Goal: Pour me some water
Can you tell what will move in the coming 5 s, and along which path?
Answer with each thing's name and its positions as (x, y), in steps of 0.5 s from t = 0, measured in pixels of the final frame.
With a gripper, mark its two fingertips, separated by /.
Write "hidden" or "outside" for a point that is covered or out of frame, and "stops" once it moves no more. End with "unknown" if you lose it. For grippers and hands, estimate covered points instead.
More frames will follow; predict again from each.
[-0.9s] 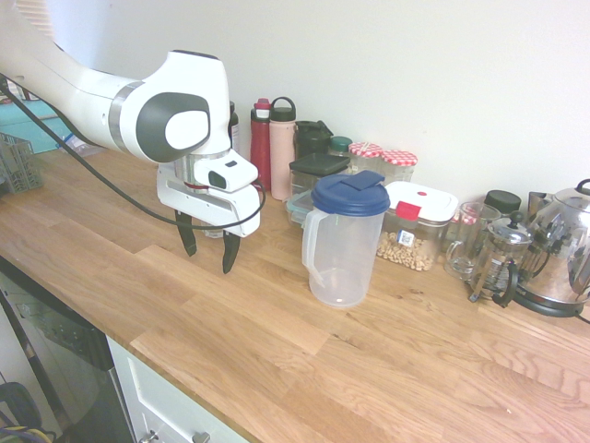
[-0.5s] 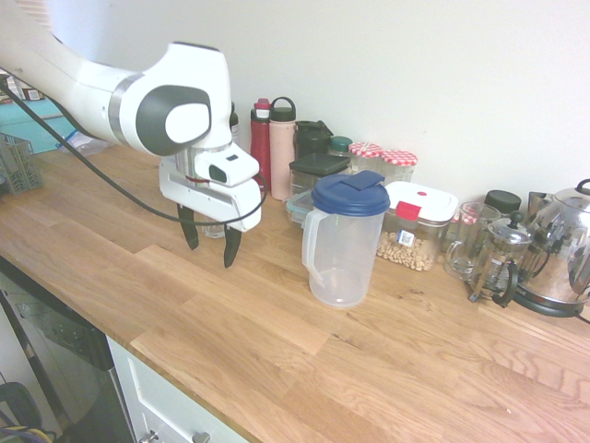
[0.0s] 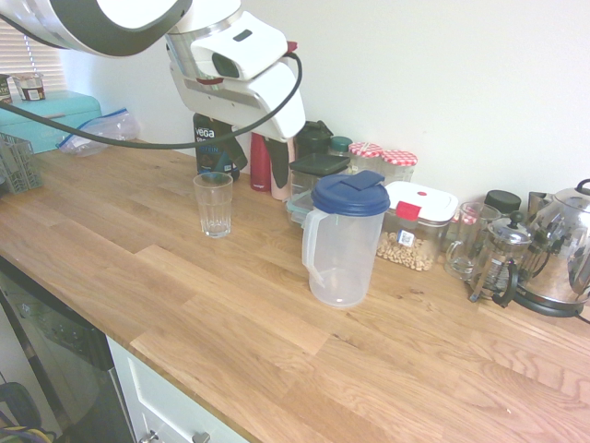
clear pitcher with blue lid: (345, 239) (345, 239) (345, 239) (345, 239) (345, 238) (346, 236) (327, 219) (288, 197) (245, 180) (232, 184) (242, 188)
gripper: (279, 179)/(242, 164) (309, 227)/(271, 206) (332, 246)/(294, 225) (339, 242)/(302, 223) (330, 238)/(307, 227) (325, 233)/(317, 229) (318, 217)/(315, 216) (247, 174)/(243, 174) (235, 152)/(231, 151) (228, 152)/(224, 153) (241, 149)/(238, 150)

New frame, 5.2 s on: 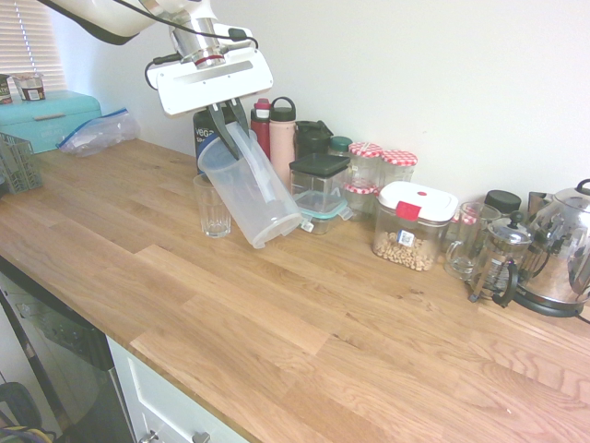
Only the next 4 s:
clear pitcher with blue lid: (247, 187) (249, 185) (248, 180) (254, 171) (281, 156) (309, 165) (339, 201) (341, 220) (340, 235)
gripper: (245, 149)/(241, 150) (242, 146)/(239, 147) (239, 142)/(236, 143) (245, 116)/(242, 117) (282, 103)/(278, 104) (294, 147)/(290, 147) (323, 192)/(319, 191) (319, 212)/(316, 210) (320, 229)/(317, 227)

